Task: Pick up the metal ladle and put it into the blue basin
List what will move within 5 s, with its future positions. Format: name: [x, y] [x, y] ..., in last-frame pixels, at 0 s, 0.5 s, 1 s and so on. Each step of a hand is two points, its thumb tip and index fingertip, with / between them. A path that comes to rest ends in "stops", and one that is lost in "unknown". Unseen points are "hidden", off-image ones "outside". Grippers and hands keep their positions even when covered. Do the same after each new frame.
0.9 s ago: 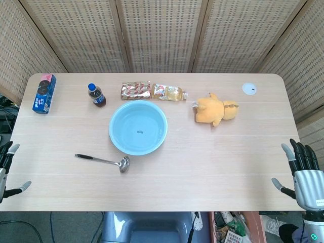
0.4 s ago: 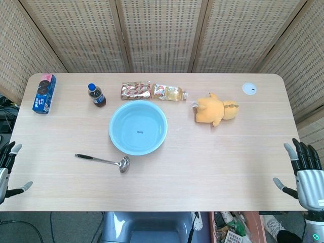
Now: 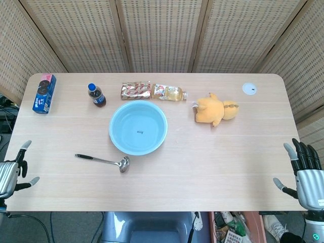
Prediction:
metal ladle with black handle: [105, 161] [105, 161] [105, 161] [105, 161] [105, 161] [106, 161] [106, 159] [107, 159] [110, 142] [115, 120] [120, 115]
left robot hand: [39, 178]/[30, 141] [60, 167]/[62, 144] [77, 159]/[80, 147] [84, 160]/[87, 152] [88, 160]/[89, 154] [89, 159]/[91, 153] [87, 156]/[90, 150] [88, 154]/[90, 148] [90, 136]/[92, 130] [94, 114]/[97, 108] [101, 109]/[104, 103]
right robot hand: [274, 179]/[285, 144] [273, 178]/[282, 143] [272, 178]/[281, 143] [273, 177]/[282, 142] [273, 177]/[282, 142] [273, 177]/[283, 142] [273, 178]/[283, 142] [273, 178]/[283, 142] [275, 176]/[286, 141] [279, 174]/[291, 138] [286, 170]/[301, 135]

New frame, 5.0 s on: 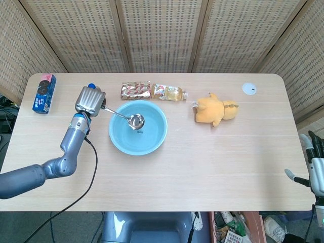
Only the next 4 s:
metal ladle with black handle: [120, 115] [127, 121] [134, 125] [135, 127] [134, 128] [135, 124] [137, 119] [133, 118] [130, 117]
left robot hand: [101, 109]/[104, 103] [113, 114]/[115, 109] [120, 118]/[122, 112] [123, 119]/[124, 113] [123, 120]/[124, 115] [122, 117]/[124, 112] [120, 113]/[123, 106] [114, 110]/[118, 104] [110, 109]/[114, 103]
right robot hand: [286, 170]/[301, 135] [289, 169]/[307, 134] [292, 168]/[310, 133] [293, 168]/[311, 133] [293, 168]/[311, 133] [292, 168]/[310, 133] [289, 169]/[306, 134] [288, 169]/[304, 134] [288, 169]/[303, 134]

